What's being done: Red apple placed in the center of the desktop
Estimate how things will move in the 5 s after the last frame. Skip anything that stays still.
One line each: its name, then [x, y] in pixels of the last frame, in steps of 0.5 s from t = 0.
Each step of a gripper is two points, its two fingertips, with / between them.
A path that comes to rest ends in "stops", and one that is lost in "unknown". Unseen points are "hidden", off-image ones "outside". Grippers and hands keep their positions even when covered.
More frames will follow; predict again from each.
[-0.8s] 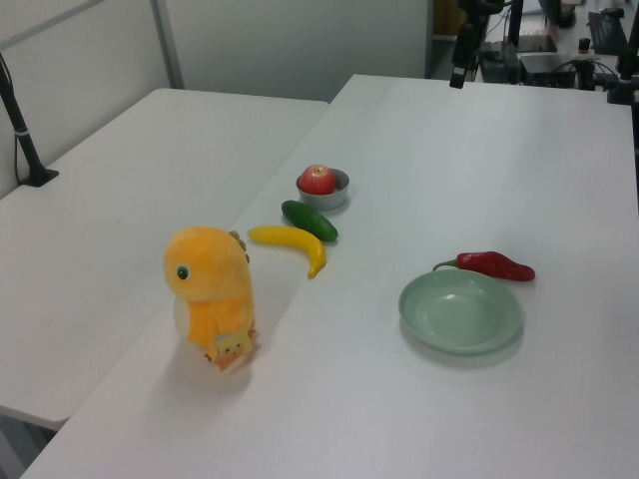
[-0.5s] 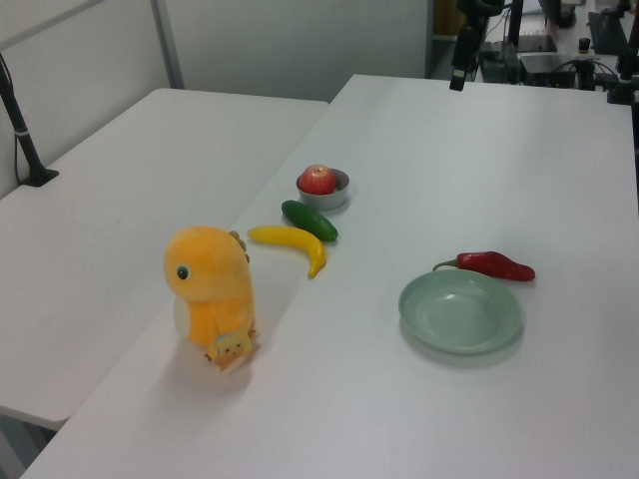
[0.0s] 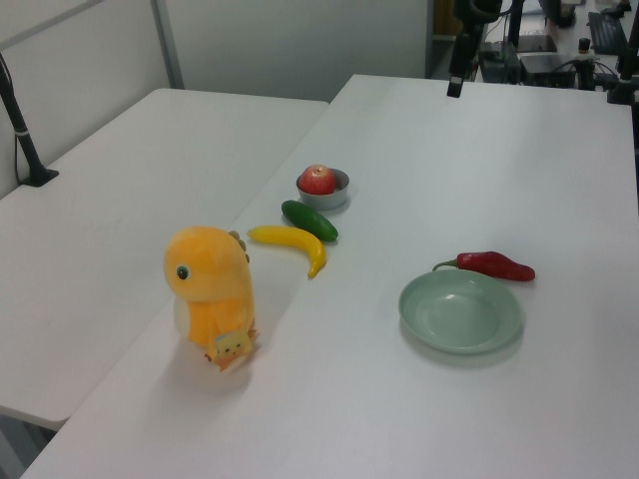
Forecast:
red apple: [318, 182] [318, 182] [318, 182] [318, 182] [318, 182] [318, 182] [318, 184] [317, 181] [321, 136] [379, 106] [454, 121]
gripper: [462, 78]/[452, 95] [406, 90]/[393, 107] [361, 102]/[344, 118] [334, 121]/[315, 137] [323, 140]/[304, 159] [321, 159]/[304, 179] [318, 170]/[306, 186] [318, 168]/[305, 184] [315, 127]/[302, 142] [378, 82]/[364, 95] [457, 103]/[450, 120]

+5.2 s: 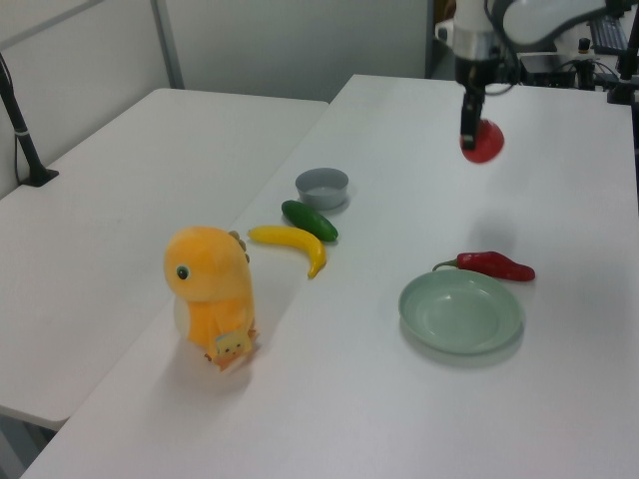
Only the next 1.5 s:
red apple: [482, 141] [494, 183] [478, 197] [493, 206]
gripper: [473, 130]/[468, 148] [483, 178]/[479, 197] [468, 177]/[462, 199] [460, 120]/[445, 142]

